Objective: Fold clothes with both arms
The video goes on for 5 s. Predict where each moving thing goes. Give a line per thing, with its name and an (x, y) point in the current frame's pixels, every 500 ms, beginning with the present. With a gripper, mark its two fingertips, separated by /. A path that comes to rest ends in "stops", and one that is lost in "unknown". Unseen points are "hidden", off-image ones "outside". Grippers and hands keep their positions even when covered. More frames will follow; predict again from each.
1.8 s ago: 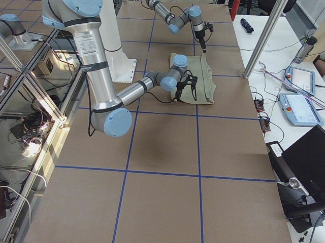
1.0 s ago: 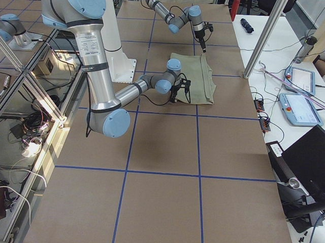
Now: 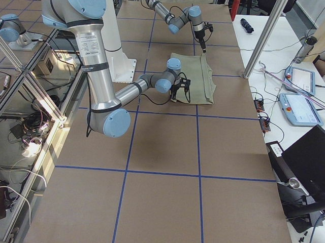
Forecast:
olive green shirt: (192, 79) (179, 83) (166, 87) (154, 90) (153, 90) (153, 90) (153, 90) (153, 90) (153, 90) (153, 90) (157, 88)
robot's left gripper: (203, 48)/(205, 53) (203, 48)/(205, 53) (203, 48)/(205, 53) (203, 47)/(204, 52) (186, 51)/(187, 54) (164, 62)/(166, 65) (162, 63)/(165, 66) (165, 62)/(168, 65) (163, 63)/(165, 66) (162, 65)/(164, 67) (165, 65)/(165, 65)
robot's right gripper: (173, 98)/(173, 98) (152, 97)/(152, 97) (123, 92)/(123, 92) (126, 85)/(123, 91) (158, 78)/(152, 88) (166, 79)/(160, 89) stops

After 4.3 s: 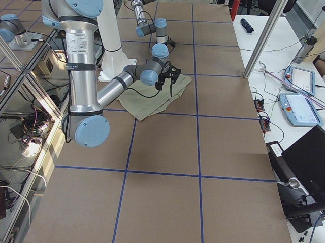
olive green shirt: (153, 90) (153, 90) (161, 86) (169, 81) (178, 78) (187, 76) (191, 74) stops
robot's left gripper: (162, 64)/(164, 67) (163, 66)/(164, 66) (170, 63)/(171, 63) (188, 58)/(188, 58) (205, 57)/(205, 58) (217, 59)/(218, 60) (220, 55)/(222, 58) (221, 48)/(222, 53) (213, 43)/(213, 48) (207, 38)/(207, 42) (206, 38)/(206, 42)
robot's right gripper: (168, 79)/(161, 89) (168, 79)/(161, 89) (169, 76)/(163, 87) (171, 74)/(165, 85) (172, 74)/(166, 85) (173, 73)/(168, 84) (175, 72)/(169, 83) (175, 70)/(171, 80) (174, 70)/(172, 78) (171, 74)/(171, 81) (164, 75)/(164, 82)

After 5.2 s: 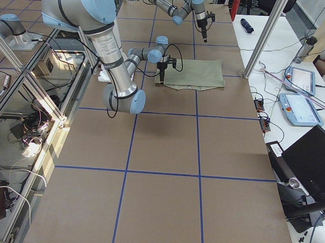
robot's left gripper: (206, 38)/(206, 43) (206, 39)/(205, 43) (205, 39)/(205, 43) (204, 41)/(204, 45) (202, 43)/(202, 47) (202, 43)/(202, 47) (202, 43)/(202, 47) (202, 43)/(202, 47) (202, 43)/(202, 47) (201, 45)/(201, 49) (200, 45)/(200, 49)
robot's right gripper: (163, 77)/(162, 84) (161, 80)/(161, 87) (160, 82)/(160, 89) (159, 86)/(159, 93) (160, 90)/(160, 97) (170, 83)/(171, 91) (176, 79)/(177, 86) (175, 83)/(176, 90) (174, 86)/(175, 92) (175, 93)/(176, 100) (181, 86)/(182, 93)

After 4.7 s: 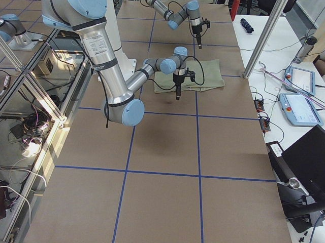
robot's left gripper: (200, 45)/(200, 49) (200, 45)/(200, 49) (201, 41)/(201, 44) stops
robot's right gripper: (177, 92)/(177, 100) (183, 84)/(184, 91) (183, 83)/(186, 90) (184, 84)/(187, 91) (187, 85)/(189, 92) (190, 87)/(192, 94) (193, 91)/(196, 98) (196, 82)/(199, 89) (192, 83)/(195, 90) (190, 85)/(193, 92) (190, 87)/(193, 94)

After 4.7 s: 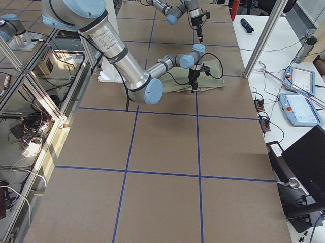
robot's left gripper: (202, 40)/(201, 43) (202, 40)/(201, 43) (202, 40)/(201, 43) (202, 40)/(201, 43) (200, 40)/(199, 43) (179, 47)/(181, 48) (158, 57)/(160, 60) (152, 60)/(155, 64) (158, 59)/(161, 63) stops
robot's right gripper: (190, 86)/(193, 93) (191, 88)/(194, 95) (194, 92)/(196, 99) (197, 89)/(200, 97) (198, 80)/(201, 87) (184, 71)/(186, 79) (178, 72)/(179, 81) stops

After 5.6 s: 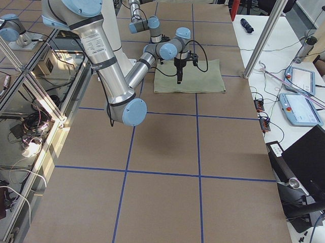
robot's right gripper: (178, 75)/(179, 84) (178, 74)/(179, 83) (178, 73)/(178, 82) (170, 70)/(167, 79) (162, 74)/(157, 82) (160, 78)/(153, 85) (159, 80)/(153, 87) (158, 80)/(152, 87) (158, 82)/(152, 89) stops

